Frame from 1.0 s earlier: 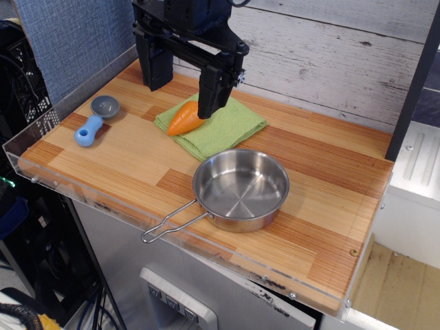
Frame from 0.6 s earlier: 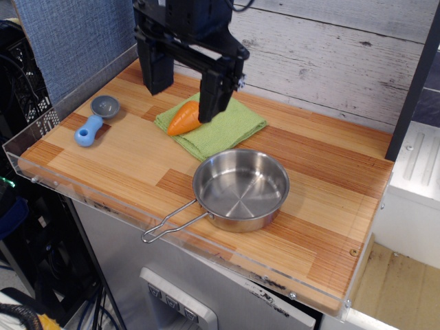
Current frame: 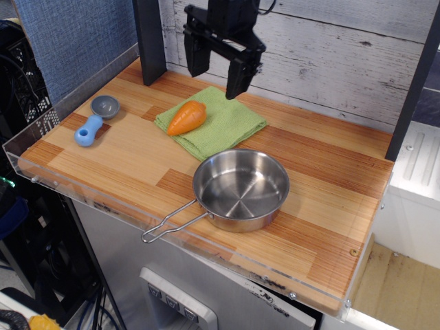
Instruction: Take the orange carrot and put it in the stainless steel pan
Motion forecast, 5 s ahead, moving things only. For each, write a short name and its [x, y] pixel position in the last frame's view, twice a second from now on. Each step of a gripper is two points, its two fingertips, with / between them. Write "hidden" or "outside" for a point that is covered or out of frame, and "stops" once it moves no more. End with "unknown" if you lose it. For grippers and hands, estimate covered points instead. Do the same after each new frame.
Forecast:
orange toy carrot: [188, 118] [188, 118] [188, 118] [188, 118] [191, 122] [197, 111] [215, 76] [241, 129] [229, 161] [225, 167] [222, 192]
black robot gripper: [197, 74]/[234, 96] [188, 88]/[221, 110] [174, 94]/[207, 115] [169, 109]/[202, 130] [184, 118]/[211, 137] [190, 107]/[218, 124] [208, 73]/[241, 91] [233, 126]/[265, 147] [223, 157]/[252, 178] [218, 152]/[248, 174] [212, 122]/[251, 150]

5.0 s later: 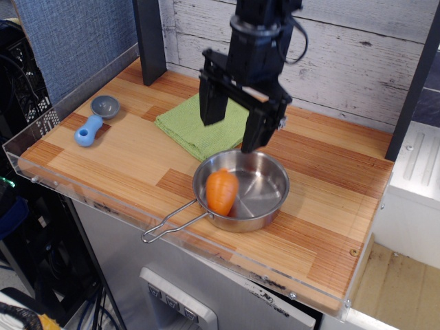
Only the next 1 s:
orange toy carrot: [222, 192] [226, 197] [230, 197]
black robot gripper: [212, 122]/[251, 150] [183, 57]/[235, 78] [174, 45]/[226, 60]

